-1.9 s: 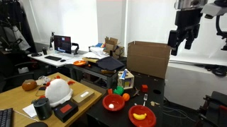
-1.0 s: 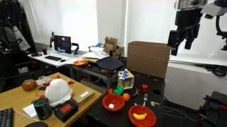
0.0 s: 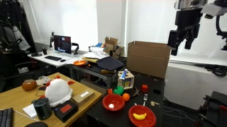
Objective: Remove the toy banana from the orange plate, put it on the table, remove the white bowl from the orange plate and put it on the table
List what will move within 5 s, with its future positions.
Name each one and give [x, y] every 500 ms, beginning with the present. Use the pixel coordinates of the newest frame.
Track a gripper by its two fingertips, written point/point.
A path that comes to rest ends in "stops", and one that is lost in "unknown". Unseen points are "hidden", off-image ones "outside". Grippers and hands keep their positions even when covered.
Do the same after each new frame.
gripper: [185, 49]/[173, 55] [178, 54]/[166, 59] [160, 62]/[149, 66] [148, 72]/[139, 76] [145, 83]/[138, 88] [146, 91]/[141, 98] [147, 101]/[144, 111] [149, 103]/[147, 114] [146, 104]/[147, 116] [142, 108]/[141, 119] [140, 105]/[139, 115]

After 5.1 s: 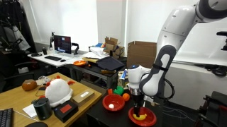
red plastic bowl: [143, 116] [145, 117] [147, 117] [147, 117] [146, 117] [146, 117] [146, 117] [146, 117] [146, 117] [146, 117] [142, 117]
gripper: [140, 106]/[138, 116] [137, 108]/[133, 118] [135, 108]/[132, 118] [138, 105]/[132, 113] [149, 108]/[141, 115] [154, 110]/[142, 114] [158, 114]/[145, 116] [158, 116]/[144, 117] [154, 116]/[140, 117] [149, 114]/[136, 114] [146, 113]/[133, 113]

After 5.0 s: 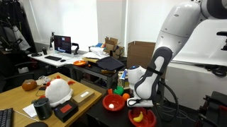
yellow toy banana: [139, 117] [137, 117] [137, 116] [137, 116] [137, 116] [137, 116] [137, 116] [140, 111] [144, 103] [146, 99] [143, 97]
gripper: [146, 113]/[133, 113] [143, 110]/[131, 109] [143, 111]/[131, 111] [143, 112]/[131, 111] [144, 115]/[132, 114] [142, 117]/[134, 116] [139, 116]/[136, 116] [140, 110]/[136, 110] [146, 102]/[143, 102] [148, 97]/[145, 97] [143, 96]/[140, 96]

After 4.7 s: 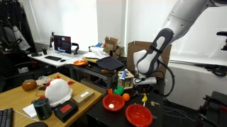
yellow toy banana: [145, 98] [142, 96] [140, 96] [139, 97] stops
gripper: [147, 97]/[144, 97] [142, 96]/[139, 95] [142, 95]/[140, 95] [143, 98]/[138, 97] [144, 96]/[134, 94] [140, 92]/[130, 90] [135, 89]/[125, 87] [128, 92]/[118, 90] [122, 94]/[112, 93] [120, 100]/[109, 99] [119, 101]/[108, 100]

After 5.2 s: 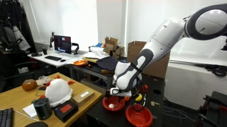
small white ball: [111, 106] [112, 106] [113, 106] [114, 106] [116, 101] [121, 95] [127, 93] [132, 92] [132, 95] [129, 100] [125, 104]
gripper: [118, 101]/[108, 100] [119, 104]/[108, 103] [118, 105]/[110, 104] [116, 105]/[111, 105] [118, 100]/[114, 99] [123, 94]/[119, 93] [130, 90]/[126, 90] [136, 90]/[132, 89] [136, 94]/[132, 93] [135, 92]/[131, 91] [135, 90]/[128, 89]

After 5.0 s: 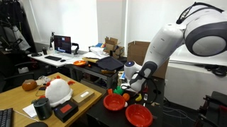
gripper: [135, 90]/[128, 89] [134, 92]/[125, 90] [135, 93]/[125, 91] [135, 94]/[125, 92] [134, 95]/[125, 92] [135, 94]/[125, 92] [140, 85]/[130, 85] [147, 81]/[136, 82] [155, 78]/[145, 80] [164, 70]/[154, 73] [169, 60]/[158, 63]

